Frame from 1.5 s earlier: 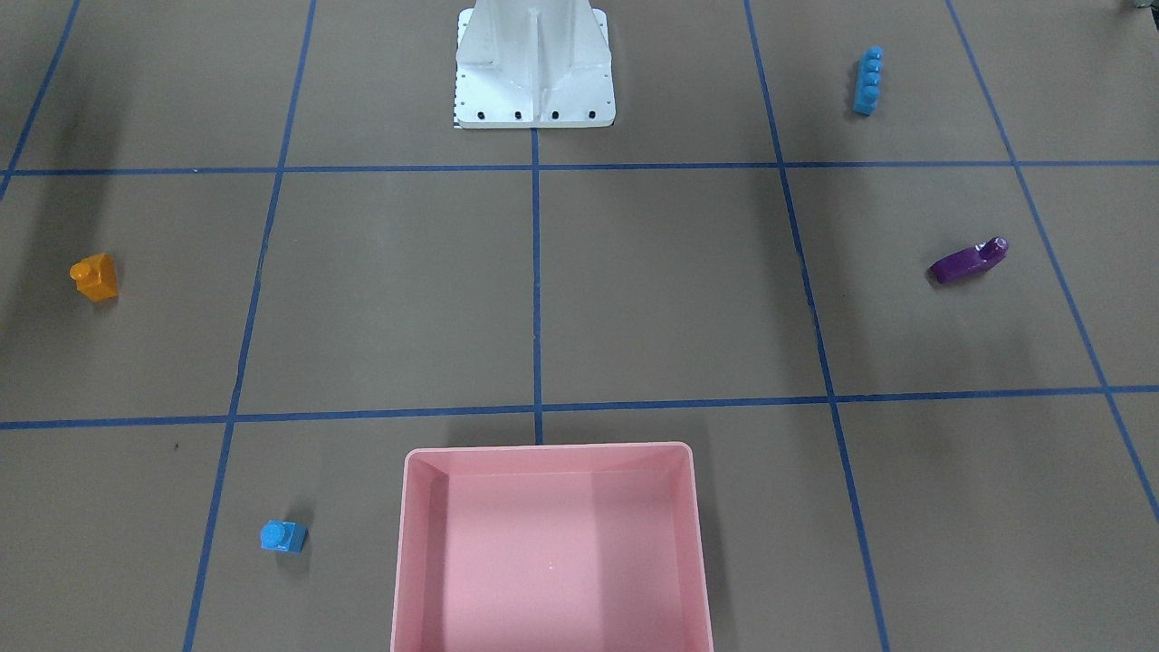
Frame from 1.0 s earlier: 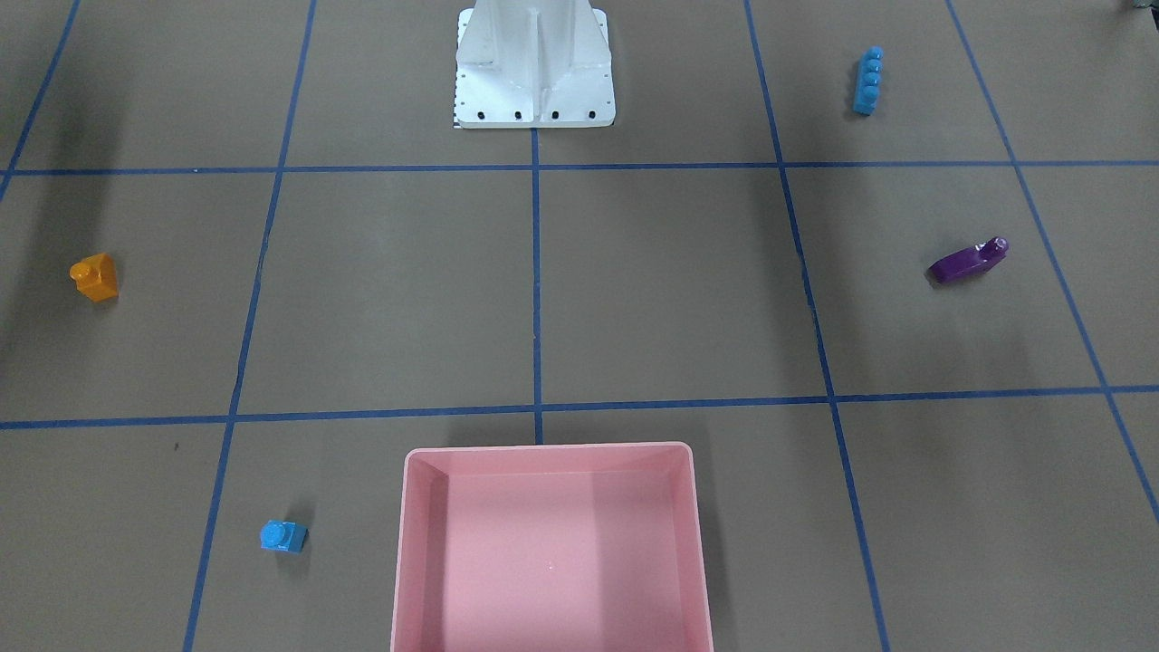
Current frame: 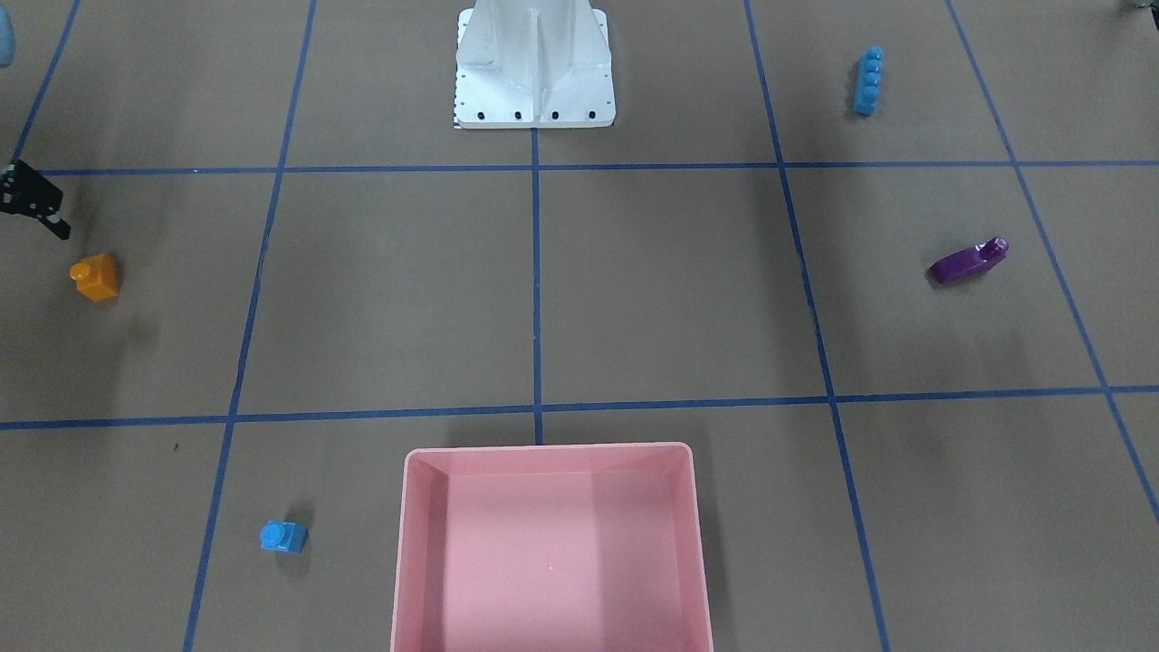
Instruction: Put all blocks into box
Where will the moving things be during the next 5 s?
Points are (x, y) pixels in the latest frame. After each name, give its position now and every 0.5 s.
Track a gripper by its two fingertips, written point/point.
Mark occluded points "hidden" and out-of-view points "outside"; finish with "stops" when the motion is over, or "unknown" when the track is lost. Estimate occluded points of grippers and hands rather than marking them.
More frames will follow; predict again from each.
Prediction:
orange block: (94, 277) (94, 277) (94, 277) (94, 278) (100, 280) (144, 297) (248, 349) (363, 429) (467, 503) (469, 515) (471, 525)
robot's right gripper: (66, 238)/outside (111, 256)/(44, 270) (115, 261)/(52, 273) (117, 265)/(67, 275) (109, 272)/(84, 277) (141, 287)/(117, 292) (265, 328)/(243, 331) (433, 406)/(404, 402) (487, 494)/(455, 489) (482, 528)/(453, 526) (507, 527)/(440, 522)

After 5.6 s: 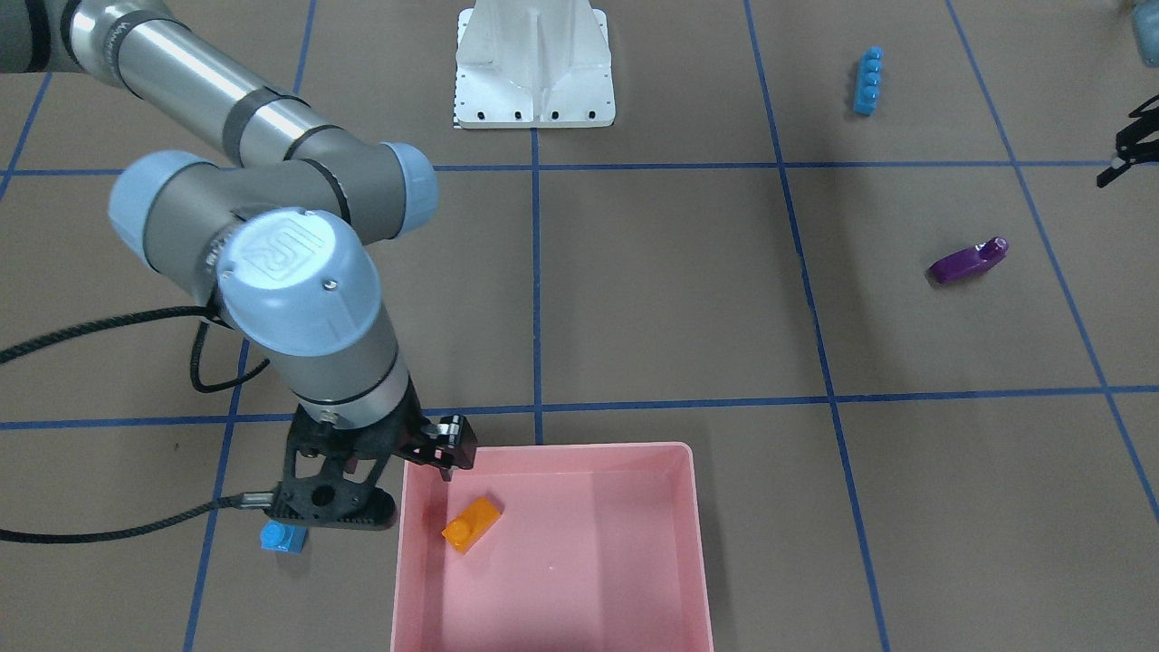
purple block: (969, 261) (969, 261) (969, 261) (969, 262) (970, 264) (937, 292) (845, 362) (754, 432) (650, 504) (594, 533) (586, 559)
robot's left gripper: outside/(1100, 185) (1070, 250)/(1017, 209) (1021, 266)/(976, 224) (1001, 279)/(962, 241) (983, 272)/(968, 256) (966, 268)/(946, 258) (894, 312)/(874, 310) (764, 411)/(741, 413) (649, 489)/(620, 492) (634, 470)/(577, 468) (700, 407)/(622, 397)
robot's right gripper: (447, 473)/(359, 467) (281, 364)/(186, 366) (156, 291)/(57, 297) (145, 275)/(47, 283) (145, 274)/(47, 282) (144, 277)/(47, 284) (143, 292)/(46, 299) (144, 325)/(50, 333) (145, 335)/(51, 342) (165, 383)/(72, 389) (228, 479)/(143, 483)

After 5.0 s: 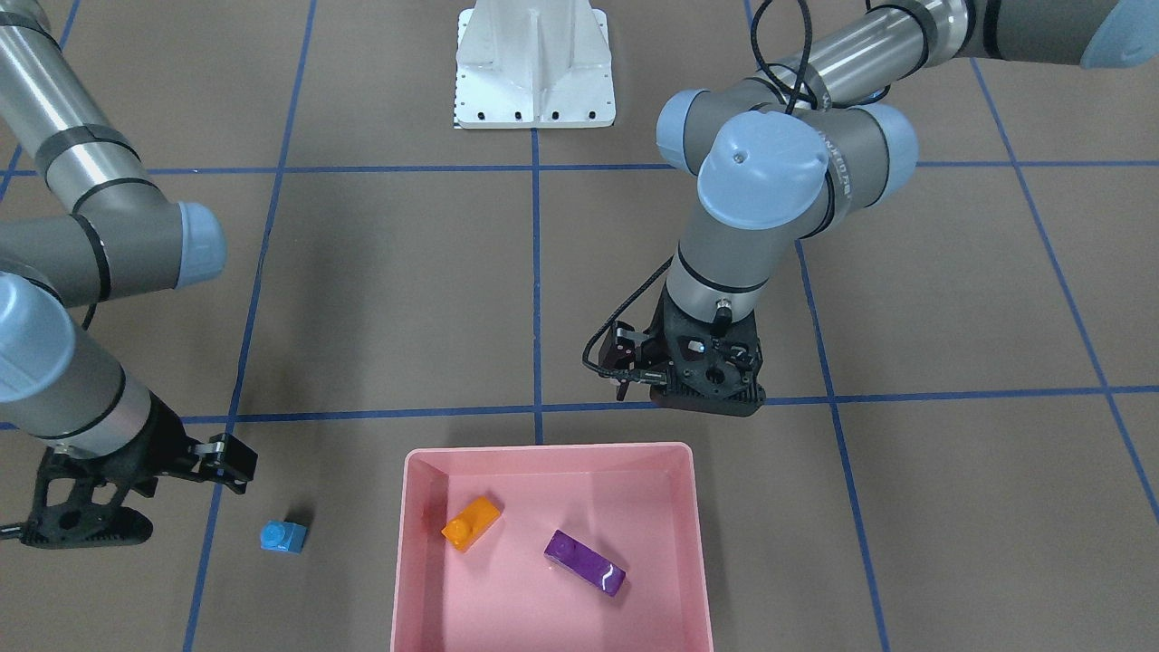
small blue block: (282, 536) (282, 536) (282, 538) (273, 560) (317, 590) (394, 611) (423, 604) (452, 597) (462, 594) stops
robot's left gripper: (703, 404)/(624, 394) (709, 391)/(631, 380) (710, 390)/(632, 380) (712, 389)/(634, 380) (740, 368)/(664, 358) (743, 363)/(668, 352) (762, 342)/(688, 331) (783, 283)/(713, 268) (818, 228)/(754, 213) (853, 174)/(794, 160) (864, 136)/(811, 119)
robot's right gripper: (237, 484)/(152, 488) (303, 520)/(227, 519) (315, 525)/(255, 523) (291, 543)/(263, 542) (323, 578)/(294, 571) (437, 613)/(406, 602) (464, 604)/(408, 591) (463, 537)/(376, 522) (382, 455)/(295, 448) (285, 369)/(193, 367) (234, 342)/(140, 343)

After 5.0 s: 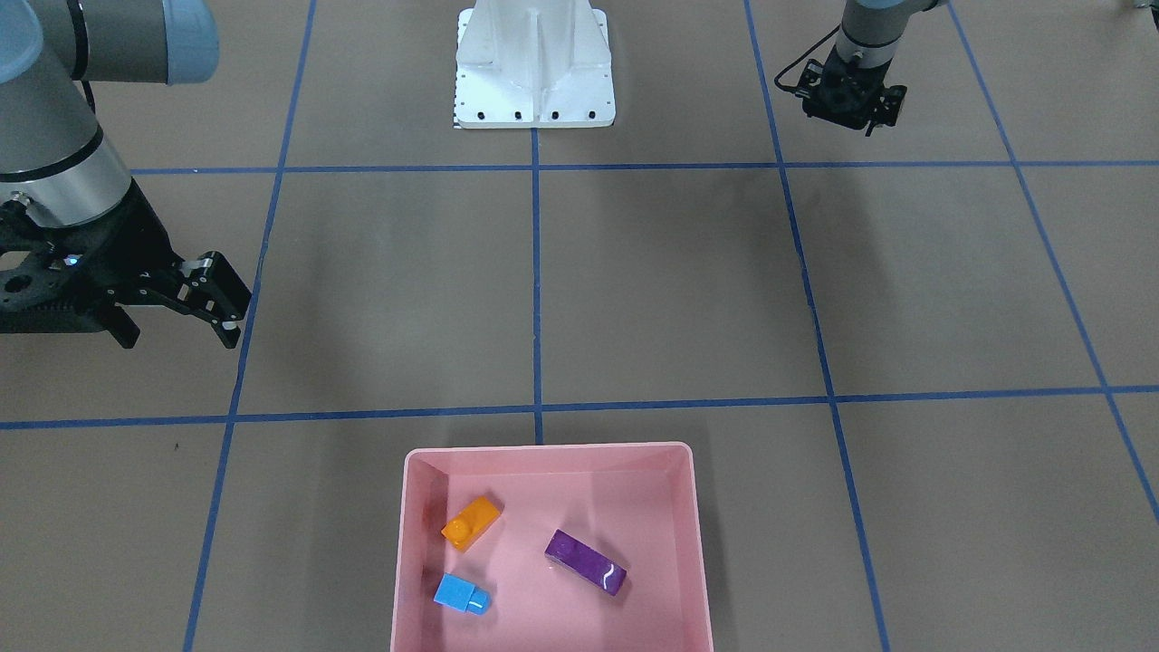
long blue block: hidden hidden hidden (869, 81) (869, 81) (867, 81) (865, 81) (827, 104) (777, 136) (727, 168) (678, 330)
robot's left gripper: (867, 135)/(814, 117) (899, 123)/(847, 106) (888, 109)/(840, 92) (881, 99)/(834, 81) (891, 96)/(848, 81) (880, 93)/(854, 84) (879, 94)/(855, 85) (865, 88)/(848, 81) (814, 117)/(795, 110) (739, 176)/(716, 170) (668, 293)/(640, 292)
robot's right gripper: (233, 342)/(139, 343) (229, 342)/(135, 342) (229, 343)/(135, 344) (228, 344)/(134, 344) (232, 344)/(138, 344) (233, 344)/(139, 345) (233, 345)/(139, 345) (232, 345)/(138, 345) (195, 345)/(99, 349) (87, 325)/outside outside

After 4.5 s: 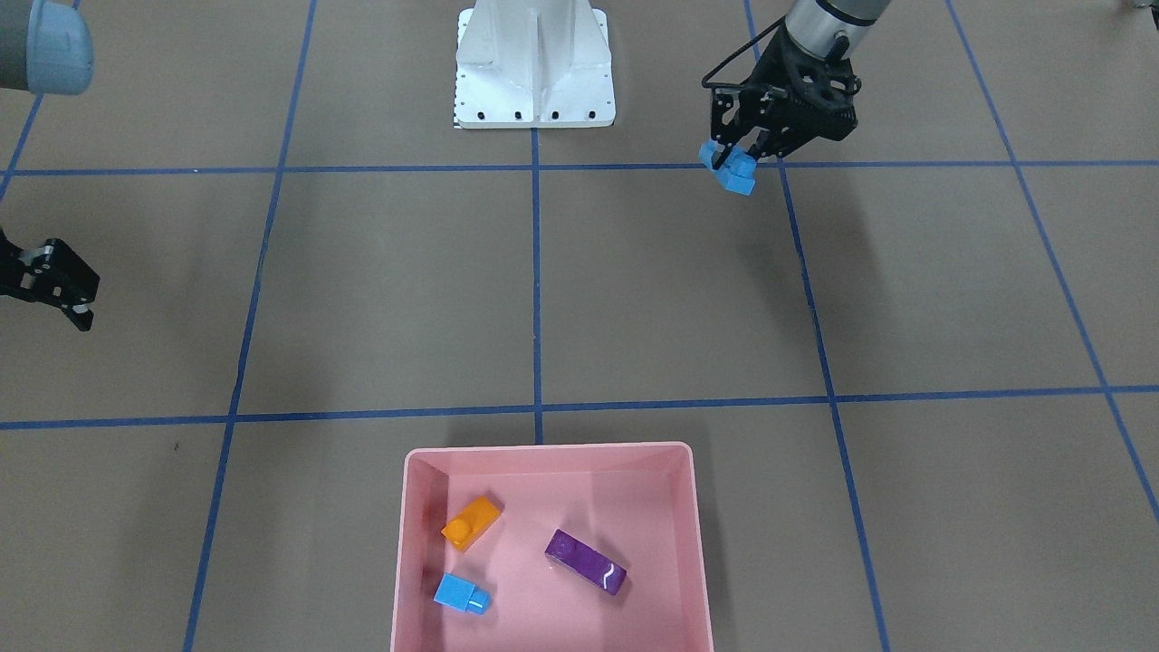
long blue block: (728, 167) (679, 328) (634, 478) (640, 510) (643, 526) stops
robot's left gripper: (740, 176)/(717, 169) (668, 291)/(640, 290) (649, 465)/(617, 471) (668, 506)/(631, 516) (671, 434)/(589, 440) (757, 341)/(684, 330) (835, 295)/(767, 276) (844, 280)/(777, 259) (845, 274)/(777, 252) stops
robot's right gripper: (88, 326)/outside outside outside outside outside outside outside outside outside outside outside

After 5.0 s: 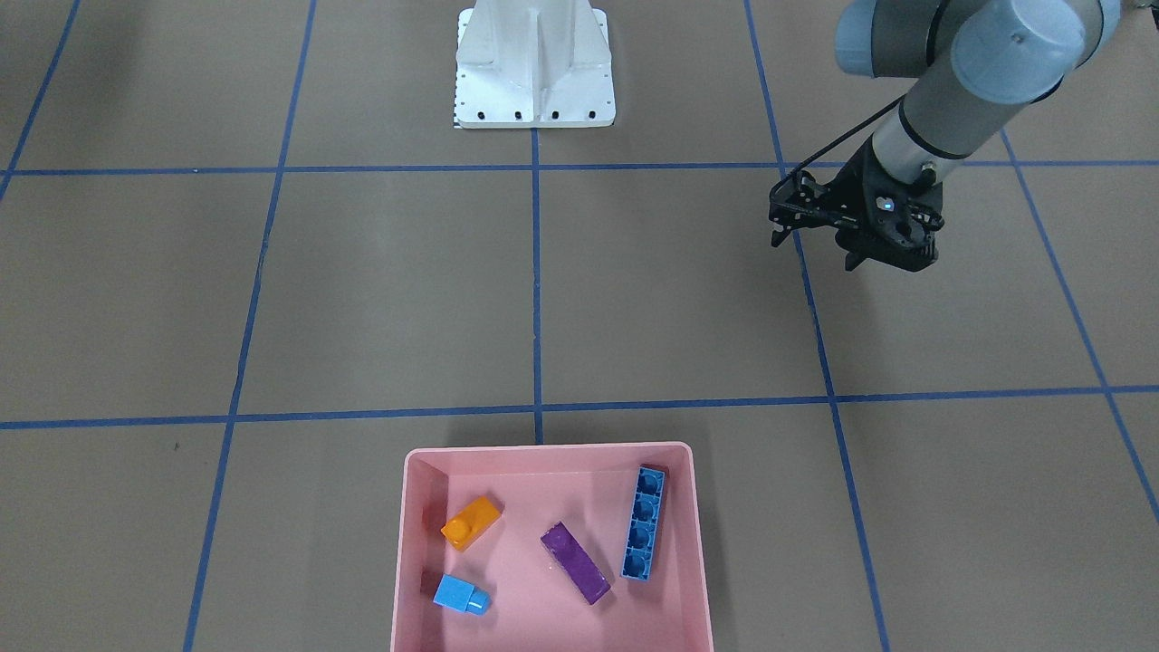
green block: hidden hidden hidden hidden hidden hidden hidden hidden (18, 350) (184, 406) (349, 463)
robot's left gripper: (844, 266)/(777, 243) (843, 264)/(776, 242) (842, 264)/(775, 241) (846, 262)/(780, 240) (855, 258)/(789, 237) (891, 238)/(826, 217) (997, 244)/(926, 219) (1081, 240)/(1004, 219) outside/(1127, 205) outside outside
robot's right gripper: outside outside outside outside outside outside outside outside outside (187, 367)/(155, 368) (389, 433)/(357, 428)

